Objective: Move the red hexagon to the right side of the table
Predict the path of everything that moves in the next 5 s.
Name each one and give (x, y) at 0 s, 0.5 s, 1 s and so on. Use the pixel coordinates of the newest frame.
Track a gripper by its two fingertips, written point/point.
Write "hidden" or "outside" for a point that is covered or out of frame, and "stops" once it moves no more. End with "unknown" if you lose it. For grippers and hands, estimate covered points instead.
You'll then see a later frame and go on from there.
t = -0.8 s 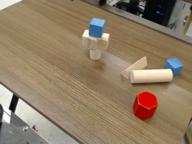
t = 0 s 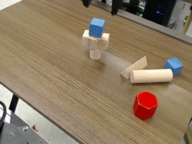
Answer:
red hexagonal block: (145, 106) (145, 106) (145, 106) (145, 106) (145, 106) (145, 106) (145, 106) (145, 106) (145, 105) (146, 100) (157, 75)
black robot gripper: (87, 7)/(113, 15) (107, 23)/(129, 37) (124, 40)/(140, 58) (130, 58)/(144, 79) (135, 71)/(149, 93) (136, 77)/(152, 99) (138, 82)/(155, 106) (138, 87)/(156, 110) (137, 92)/(154, 114) (137, 91)/(152, 110) (148, 68)/(166, 84)

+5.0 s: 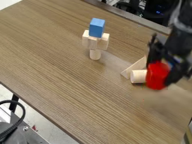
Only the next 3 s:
red hexagonal block: (157, 75) (147, 36) (128, 10) (118, 7) (113, 6) (108, 6) (104, 9)
black robot gripper: (148, 68)/(166, 84) (136, 32)/(157, 42) (116, 6)/(139, 14) (107, 3)/(129, 11) (102, 3)/(124, 10) (97, 3)/(119, 9) (93, 7)/(115, 13)

